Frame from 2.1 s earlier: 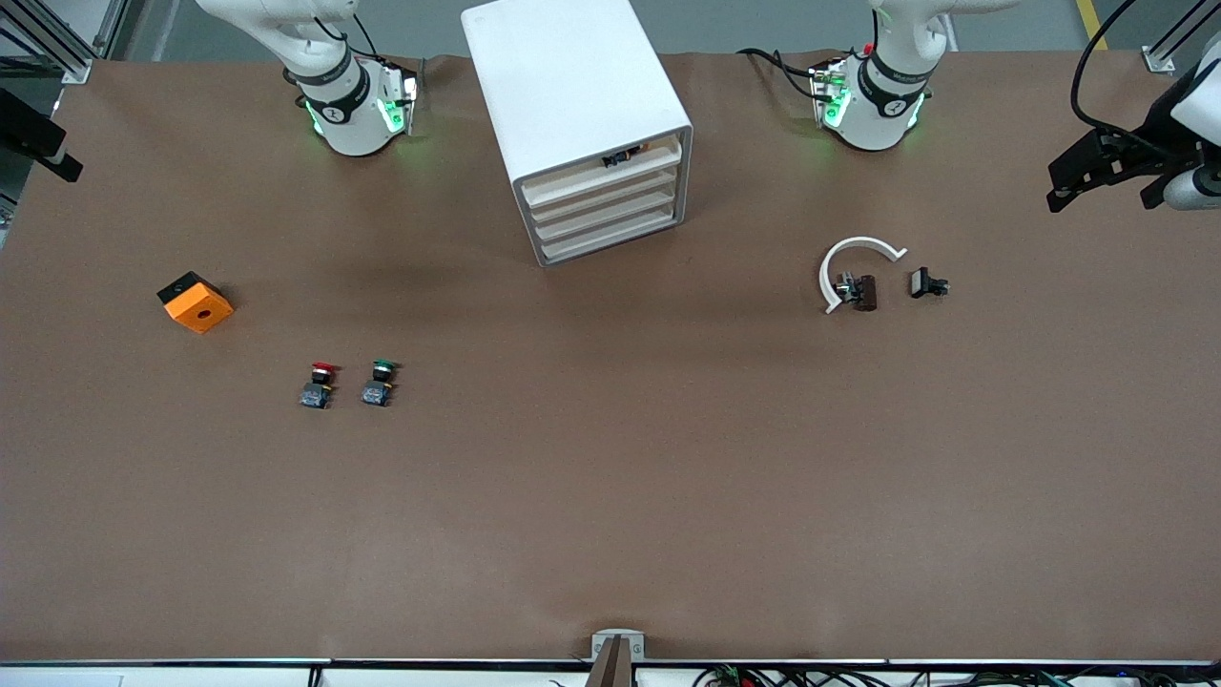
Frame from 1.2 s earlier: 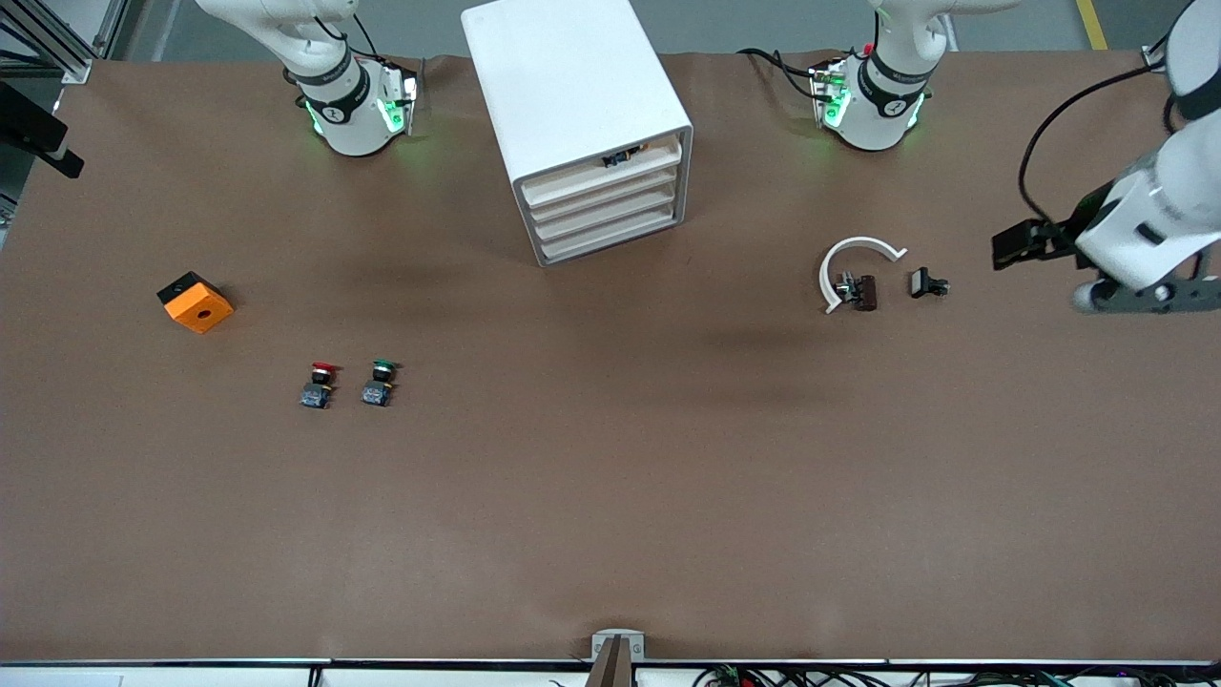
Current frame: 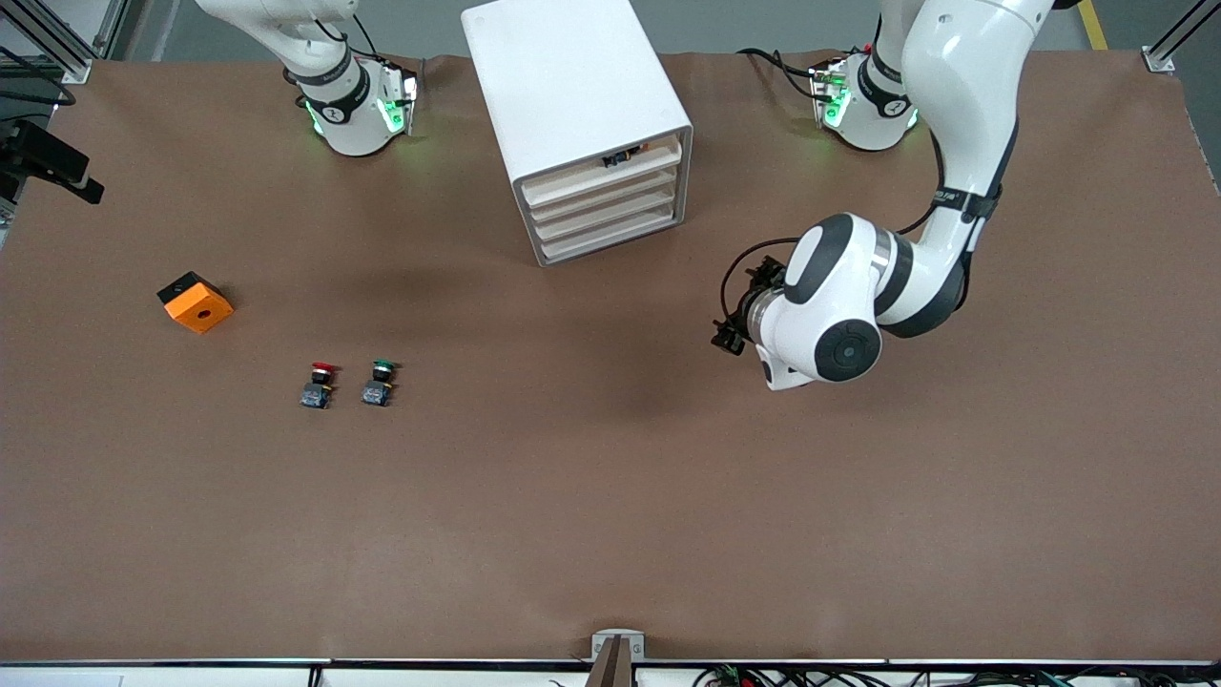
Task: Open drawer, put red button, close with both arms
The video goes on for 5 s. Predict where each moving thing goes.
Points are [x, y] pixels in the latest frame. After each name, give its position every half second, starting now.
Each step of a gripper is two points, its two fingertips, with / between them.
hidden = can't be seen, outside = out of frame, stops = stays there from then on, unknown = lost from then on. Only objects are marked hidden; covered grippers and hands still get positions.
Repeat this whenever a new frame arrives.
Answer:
robot's left gripper: [719, 322]/[749, 275] [673, 318]/[689, 268] [641, 294]/[644, 244] [627, 289]/[628, 241] [622, 260]/[623, 213] [616, 247]/[617, 203] [606, 235]/[607, 201] [600, 219]/[602, 186] [597, 209]/[598, 184] [593, 197]/[593, 190] [594, 206]/[594, 200]
robot's right gripper: [18, 191]/[98, 196] [33, 220]/[111, 225] [50, 235]/[125, 240] [80, 262]/[151, 268] [79, 273]/[149, 279] [117, 302]/[179, 312] [190, 330]/[242, 343] [238, 346]/[288, 356] [261, 369]/[308, 380] [271, 381]/[316, 392] [283, 389]/[327, 399]

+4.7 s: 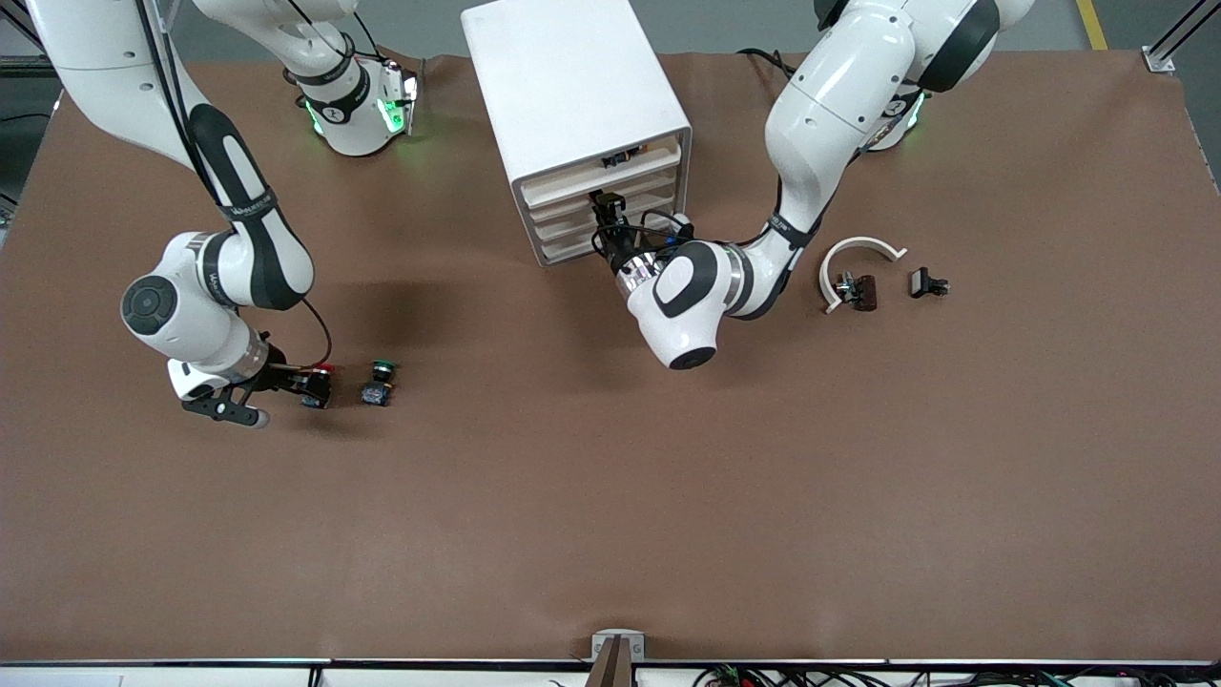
red push button: [319, 385] [319, 385] [318, 385] [310, 374] [321, 339] [419, 302] [505, 259] [573, 233] [624, 237] [637, 233] [649, 229]
white drawer: [591, 156] [597, 173] [605, 197] [613, 220] stops
robot's left gripper: [592, 197]/[592, 191] [599, 218]/[598, 211] [606, 242]/[606, 236] [618, 280]/[616, 265] [625, 316]/[623, 272] [684, 343]/[689, 288] [792, 353]/[814, 290] [859, 352]/[907, 302] [907, 335]/[973, 297] [984, 302]/[1061, 273] [1062, 252]/[1148, 233]
robot's right gripper: [276, 386]/[321, 396] [288, 390]/[327, 399] [302, 393]/[321, 397] [297, 382]/[317, 390] [299, 343]/[319, 355] [396, 301]/[414, 319] [486, 258]/[500, 280] [552, 229]/[563, 252] [610, 233]/[617, 255] [631, 219]/[636, 240] [632, 220]/[637, 241]

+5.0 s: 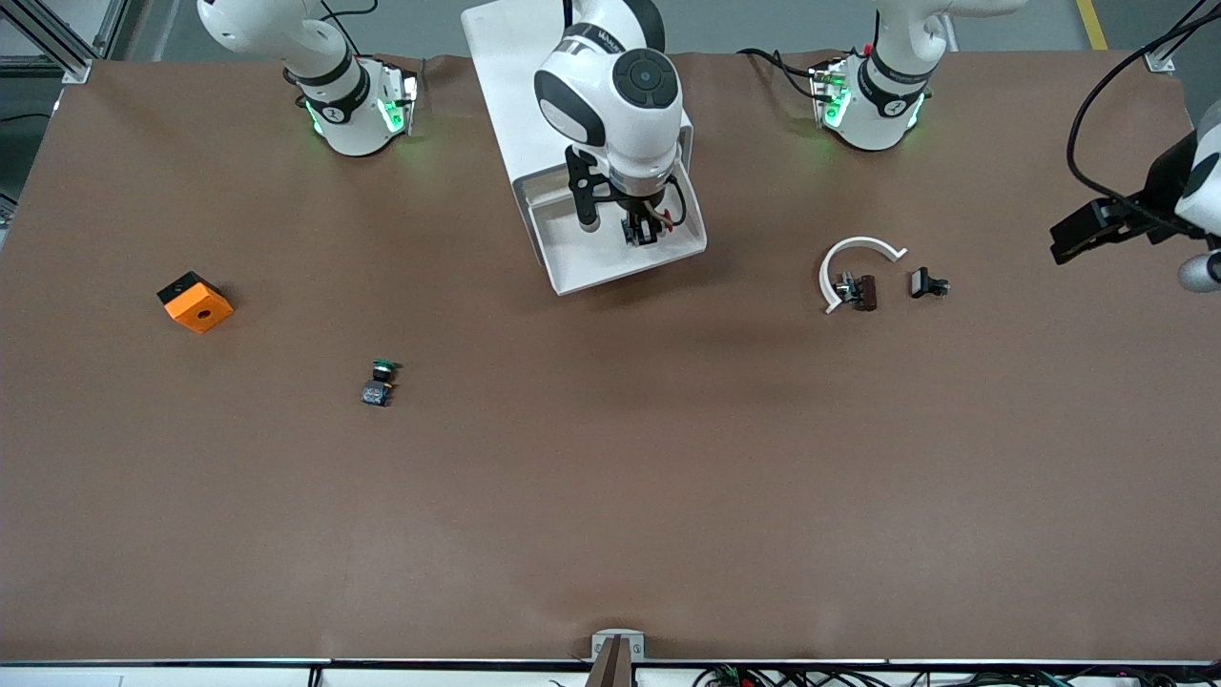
robot's left gripper: [1059, 255]/[1145, 236] [1051, 208]/[1135, 191] [1027, 192]/[1110, 177] [1021, 197]/[1103, 183] [1014, 213]/[1094, 200] [977, 252]/[1053, 242] [879, 305]/[947, 294] [756, 335]/[816, 328] [694, 335]/[750, 329] [651, 324]/[703, 315] [621, 300]/[671, 285]
robot's right gripper: [632, 219]/[637, 240] [636, 222]/[642, 243] [641, 220]/[649, 248] [631, 214]/[649, 262] [537, 226]/[579, 270] [362, 257]/[424, 285] [197, 286]/[271, 286] [126, 290]/[200, 285] [124, 283]/[198, 281] [104, 271]/[181, 279] [65, 240]/[146, 245]

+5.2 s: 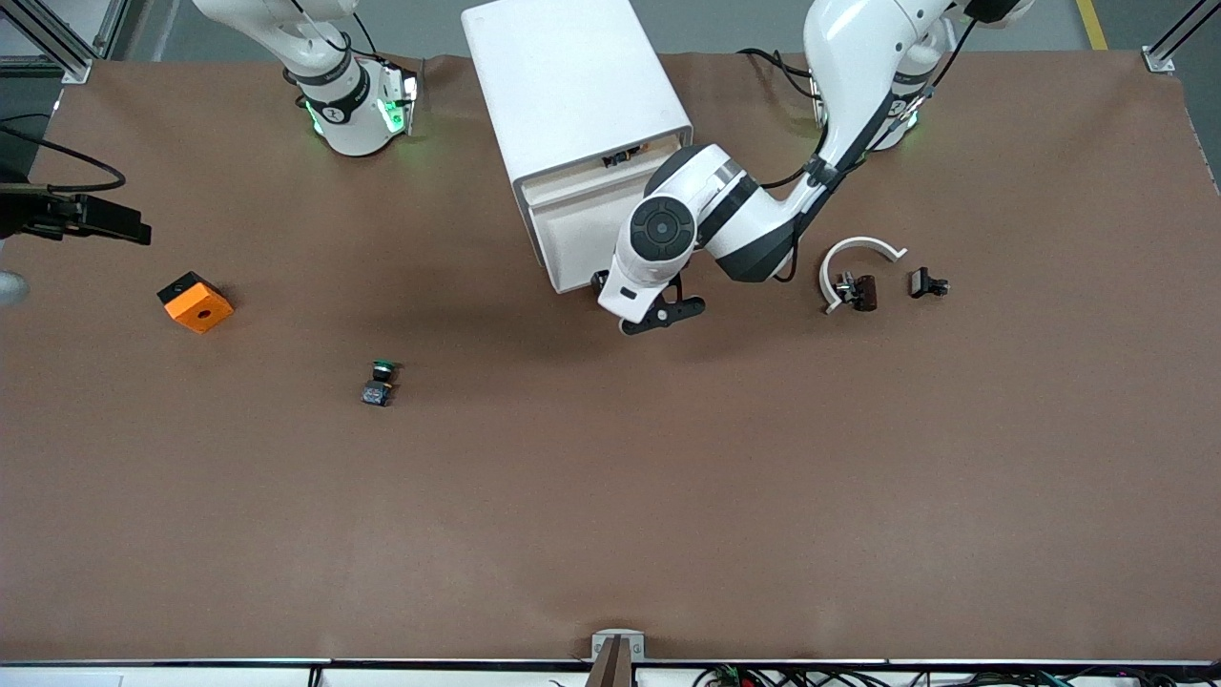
white drawer: [614, 223] [600, 182] [591, 156] stops
robot's left gripper: [611, 286]/[660, 271] [603, 243]/[652, 227] [595, 216]/[643, 202] [594, 215]/[642, 201] [615, 265]/[663, 246] [712, 358]/[765, 331] [860, 380]/[923, 359] [988, 329]/[1066, 317] [1029, 265]/[1111, 258] [1016, 201]/[1099, 195] [1018, 195]/[1101, 189]
robot's right gripper: [65, 231]/[146, 235] [38, 213]/[121, 218] [24, 200]/[106, 203] [10, 200]/[93, 204] [6, 199]/[89, 203] [9, 202]/[94, 205] outside/[82, 189] stops

